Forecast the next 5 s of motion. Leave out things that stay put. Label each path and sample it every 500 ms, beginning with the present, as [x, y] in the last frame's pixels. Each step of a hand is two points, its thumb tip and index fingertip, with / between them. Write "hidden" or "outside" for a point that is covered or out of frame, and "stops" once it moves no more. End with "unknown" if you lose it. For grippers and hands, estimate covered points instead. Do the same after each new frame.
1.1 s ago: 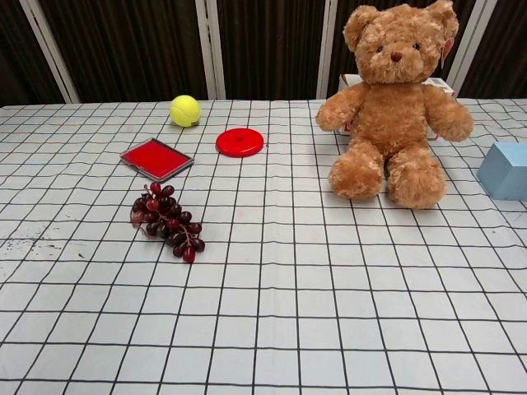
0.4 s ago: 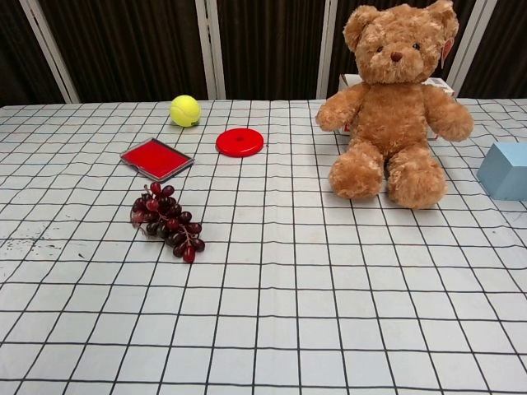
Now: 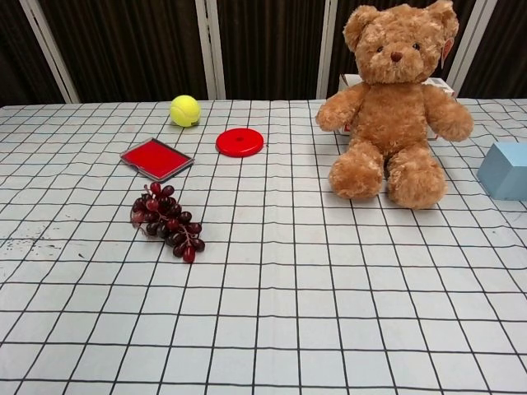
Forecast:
five-fingered robot hand: outside outside outside [479, 125]/[482, 97] [449, 125]/[453, 97] [441, 124]/[446, 99] [441, 124]/[449, 103] [438, 127]/[447, 108] [434, 132]/[444, 112] [436, 135]/[447, 114] [441, 138]/[451, 118]

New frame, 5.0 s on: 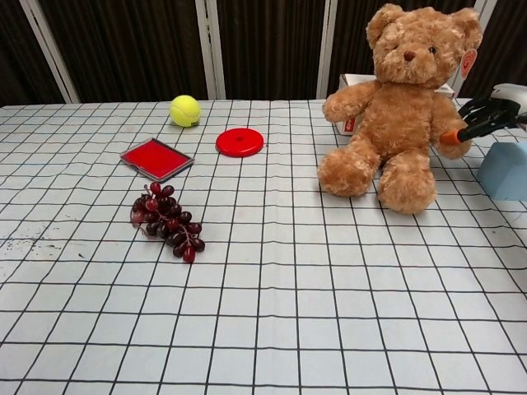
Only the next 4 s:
five-fingered robot hand: [441, 138]/[451, 118] [442, 137]/[452, 116] [438, 127]/[449, 107] [441, 125]/[450, 105] [438, 131]/[449, 109] [441, 140]/[454, 92] [476, 124]/[492, 76] outside outside

